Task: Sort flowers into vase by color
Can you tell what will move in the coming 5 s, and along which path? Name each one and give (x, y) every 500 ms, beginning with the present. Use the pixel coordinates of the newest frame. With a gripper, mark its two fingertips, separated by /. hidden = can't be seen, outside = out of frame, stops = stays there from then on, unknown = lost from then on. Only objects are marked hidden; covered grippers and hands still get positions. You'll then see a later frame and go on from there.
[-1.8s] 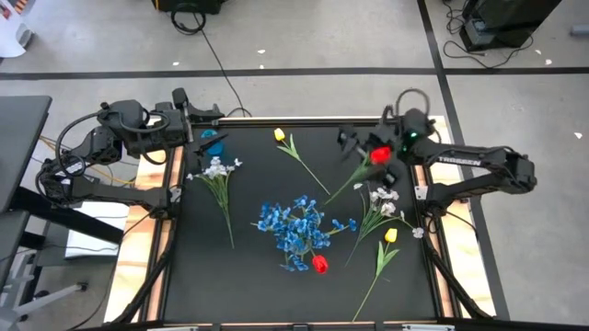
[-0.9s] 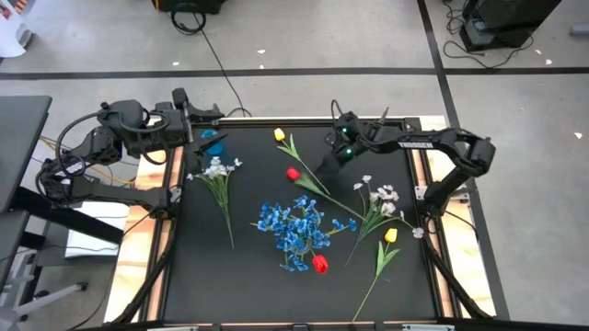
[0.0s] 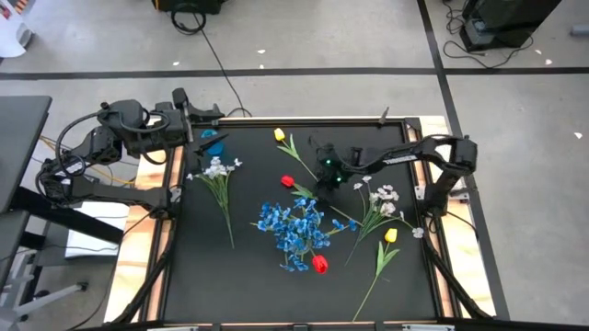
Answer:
red tulip: (315, 197) (313, 198) (308, 192) (303, 175) (308, 154) (321, 139) (311, 159) (304, 177) (303, 187) (303, 195) (304, 197)
white flower bunch: (377, 211) (377, 211) (375, 209) (368, 208) (362, 207) stops
robot's right gripper: (312, 196)/(313, 189) (307, 202)/(308, 195) (307, 197)/(307, 196) (295, 171)/(295, 171) (303, 145)/(303, 145) (316, 135)/(316, 135) (304, 167)/(304, 167) (303, 178)/(303, 178) (301, 188)/(301, 188) (302, 192)/(302, 192) (305, 192)/(305, 192)

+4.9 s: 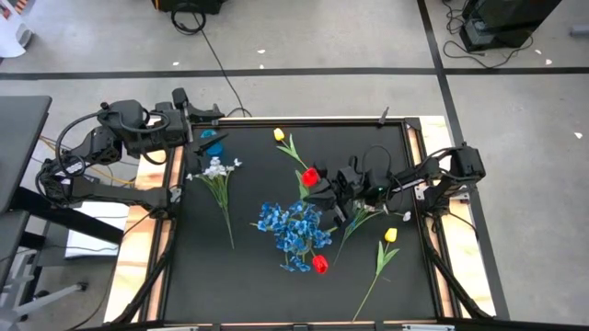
red tulip: (305, 197) (300, 200) (298, 206) (300, 215) (303, 212) (303, 212) (302, 214) (301, 219) (308, 226) (313, 228) (315, 224)
robot's right gripper: (303, 196)/(303, 196) (302, 188)/(301, 188) (297, 204)/(297, 202) (302, 215)/(297, 209) (308, 208)/(297, 200) (313, 200)/(302, 192) (307, 204)/(301, 199) (299, 215)/(298, 214) (305, 218)/(298, 211) (319, 218)/(305, 208) (326, 205)/(311, 195)

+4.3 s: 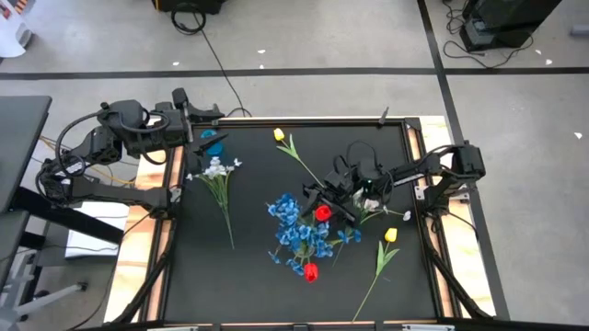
red tulip: (313, 229) (314, 226) (316, 222) (318, 219) (315, 218) (311, 218) (308, 217) (307, 219) (308, 226) (312, 227) (313, 228)
robot's right gripper: (314, 224)/(301, 216) (324, 208)/(309, 199) (317, 215)/(304, 205) (325, 215)/(310, 207) (326, 205)/(312, 196) (325, 203)/(312, 195) (316, 206)/(309, 201) (311, 206)/(310, 205) (313, 216)/(308, 212) (328, 211)/(308, 199) (337, 198)/(312, 187)

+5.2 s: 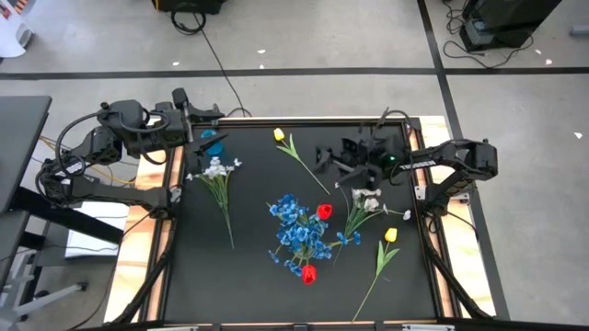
yellow tulip: (378, 265) (378, 265) (378, 265) (378, 265) (378, 265) (378, 265) (378, 265) (378, 264) (374, 259) (366, 229) (356, 166)
robot's right gripper: (338, 182)/(314, 172) (313, 152)/(301, 145) (297, 130)/(298, 130) (342, 153)/(348, 152) (369, 205)/(376, 206) (364, 232)/(376, 235) (383, 243)/(396, 247) (383, 245)/(390, 247) (377, 241)/(378, 242) (372, 210)/(373, 210) (359, 143)/(359, 143)

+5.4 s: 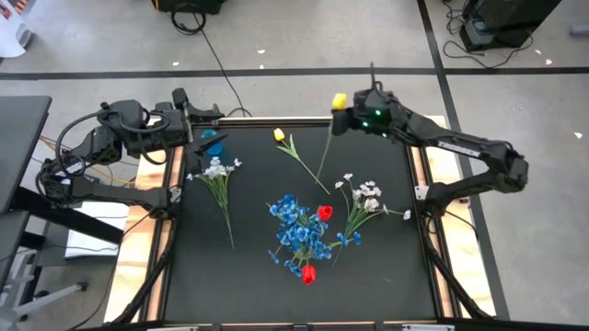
yellow tulip: (331, 131) (301, 119) (280, 113) (270, 116) (264, 123) (259, 125) (256, 121) (253, 117) (237, 109) (203, 94) (195, 94)
robot's left gripper: (224, 117)/(227, 134) (224, 117)/(227, 134) (224, 116)/(227, 132) (225, 111)/(230, 126) (230, 118)/(237, 128) (249, 129)/(254, 138) (262, 129)/(266, 137) (262, 128)/(262, 128) (237, 112)/(237, 112) (202, 95)/(203, 95) (196, 91)/(196, 92)
robot's right gripper: (333, 112)/(333, 111) (296, 100)/(296, 99) (275, 94)/(275, 94) (263, 94)/(263, 94) (255, 107)/(255, 107) (255, 109)/(255, 108) (255, 109)/(255, 108) (256, 110)/(256, 109) (271, 102)/(274, 93) (275, 103)/(278, 94) (275, 107)/(277, 97)

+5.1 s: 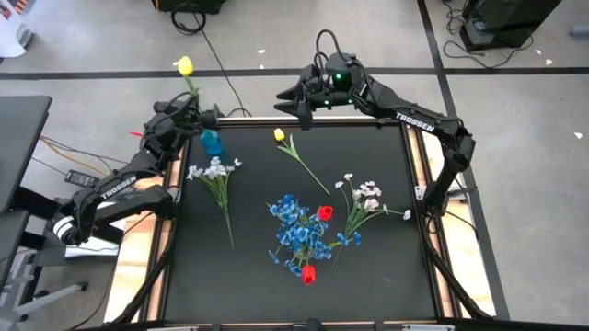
yellow tulip: (195, 95) (194, 95) (194, 94) (194, 99) (196, 108) (197, 117) stops
robot's left gripper: (197, 95)/(198, 95) (193, 93)/(194, 93) (193, 97)/(194, 97) (197, 95)/(198, 95) (198, 107)/(199, 107) (198, 120)/(203, 120) (198, 125)/(212, 126) (198, 126)/(213, 127) (203, 123)/(215, 125) (214, 130)/(225, 132) (214, 130)/(225, 132)
robot's right gripper: (275, 107)/(277, 97) (276, 102)/(279, 93) (277, 104)/(278, 95) (276, 107)/(277, 98) (276, 109)/(278, 99) (282, 121)/(284, 113) (310, 133)/(315, 126) (309, 150)/(315, 144) (298, 166)/(302, 161) (296, 167)/(301, 161) (303, 170)/(305, 167)

